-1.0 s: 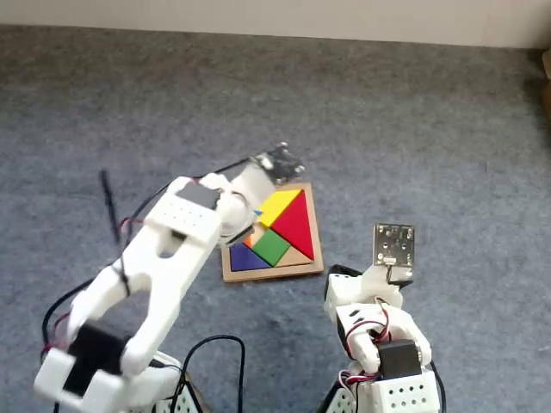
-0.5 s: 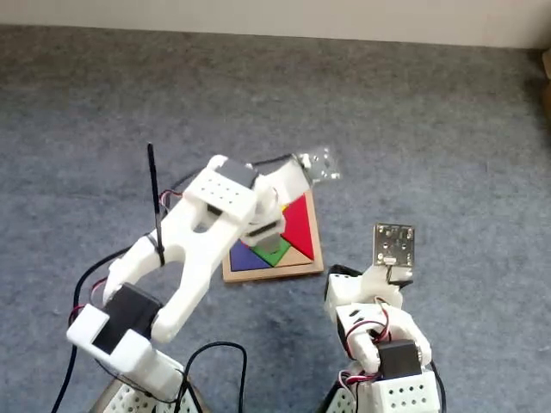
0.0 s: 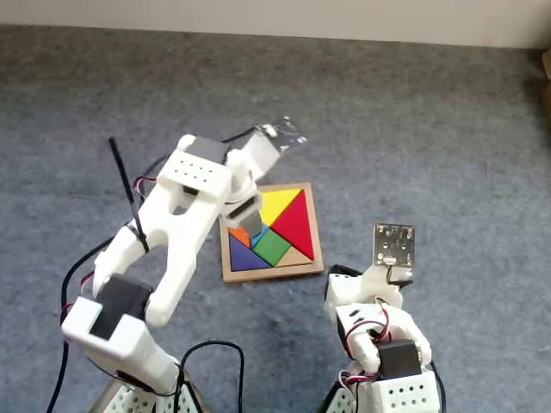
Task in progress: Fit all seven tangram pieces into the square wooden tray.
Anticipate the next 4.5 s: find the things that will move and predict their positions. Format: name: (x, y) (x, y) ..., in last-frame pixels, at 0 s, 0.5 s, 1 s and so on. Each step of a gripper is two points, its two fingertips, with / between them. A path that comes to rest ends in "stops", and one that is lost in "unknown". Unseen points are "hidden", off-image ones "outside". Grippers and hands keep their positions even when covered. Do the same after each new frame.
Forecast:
left gripper: (256, 235)/(244, 219) (258, 230)/(246, 215) (212, 215)/(201, 204) (178, 245)/(166, 236) (158, 263)/(143, 257) (156, 272)/(141, 266) (158, 283)/(143, 277) (163, 295)/(149, 289) (165, 307)/(150, 301) (166, 318)/(152, 312)

